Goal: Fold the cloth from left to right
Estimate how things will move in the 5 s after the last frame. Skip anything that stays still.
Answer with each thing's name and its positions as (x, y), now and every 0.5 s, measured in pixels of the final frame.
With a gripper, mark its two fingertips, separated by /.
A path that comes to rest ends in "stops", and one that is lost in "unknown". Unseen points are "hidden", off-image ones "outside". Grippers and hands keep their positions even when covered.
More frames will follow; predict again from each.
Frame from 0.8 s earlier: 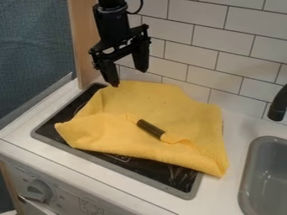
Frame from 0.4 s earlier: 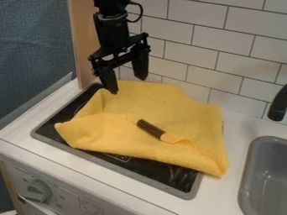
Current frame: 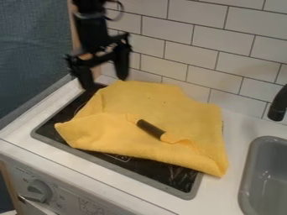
yellow cloth: (149, 126) (149, 126) (149, 126) (150, 126) (150, 126) (150, 126) (155, 126) (166, 127) (170, 127) stops
black robot gripper: (89, 89)/(123, 79) (41, 109)/(82, 97) (32, 126)/(74, 115) (42, 145)/(81, 136) (55, 147)/(80, 141) (67, 145)/(77, 141) (84, 126)/(93, 121) (130, 106)/(139, 99) (163, 113)/(172, 106) (182, 125)/(191, 119) (178, 128)/(191, 122)

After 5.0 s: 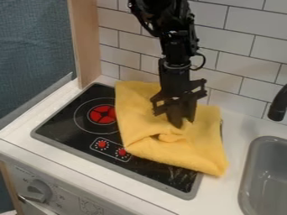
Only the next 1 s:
black robot gripper: (178, 128)/(191, 122) (171, 127)/(196, 116) (170, 107)/(200, 95)

